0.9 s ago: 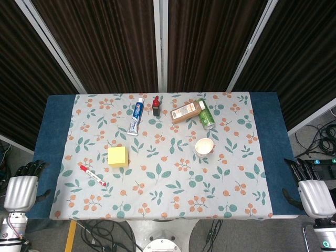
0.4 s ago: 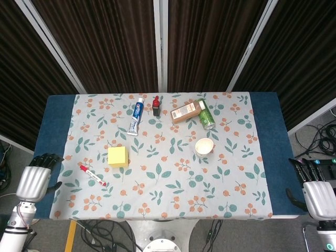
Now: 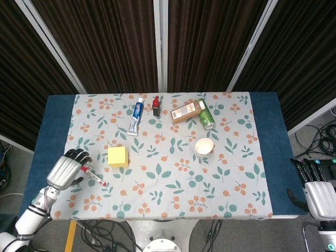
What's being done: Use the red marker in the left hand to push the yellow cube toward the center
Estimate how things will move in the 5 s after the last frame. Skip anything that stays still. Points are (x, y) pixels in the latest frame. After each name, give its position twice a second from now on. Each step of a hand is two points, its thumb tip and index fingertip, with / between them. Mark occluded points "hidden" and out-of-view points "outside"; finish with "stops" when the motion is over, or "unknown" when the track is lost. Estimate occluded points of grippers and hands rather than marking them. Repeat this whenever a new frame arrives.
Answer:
red and white marker: (93, 175) (93, 175) (93, 175) (93, 175) (93, 175) (93, 176) (89, 174) (85, 167) (86, 161) (96, 158) (106, 157)
yellow cube: (118, 157) (118, 157) (118, 157) (118, 157) (118, 157) (118, 157) (118, 157) (118, 157) (118, 157) (121, 157) (130, 158)
left robot hand: (82, 178)/(91, 159) (95, 178)/(101, 164) (95, 178)/(100, 167) (94, 178)/(100, 168) (94, 178)/(99, 169) (93, 177)/(98, 169) (90, 176)/(93, 166) (84, 169)/(86, 159) (85, 164)/(86, 152) (95, 161)/(98, 150) (107, 158)/(111, 148)
right robot hand: (288, 190)/(290, 159) (288, 190)/(290, 159) (287, 189)/(289, 159) (288, 189)/(290, 159) (288, 189)/(290, 159) (288, 189)/(290, 159) (288, 189)/(290, 159) (289, 190)/(292, 159) (291, 190)/(294, 159) (293, 190)/(296, 160) (294, 191)/(297, 160)

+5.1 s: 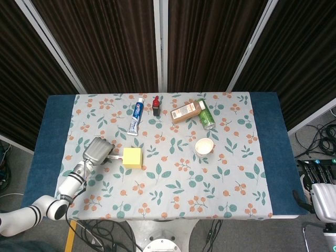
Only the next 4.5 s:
red and white marker: (109, 156) (122, 156) (128, 155) (125, 157) (140, 159) (149, 159) (136, 154) (112, 161) (116, 160) (116, 160)
yellow cube: (132, 158) (145, 159) (152, 160) (152, 160) (163, 161) (173, 160) stops
left robot hand: (109, 158)/(113, 148) (122, 157)/(127, 147) (129, 156)/(134, 146) (126, 159)/(131, 149) (141, 161)/(146, 152) (151, 160)/(157, 153) (136, 155)/(142, 145) (111, 163)/(116, 152) (103, 162)/(108, 145) (90, 160)/(93, 138)

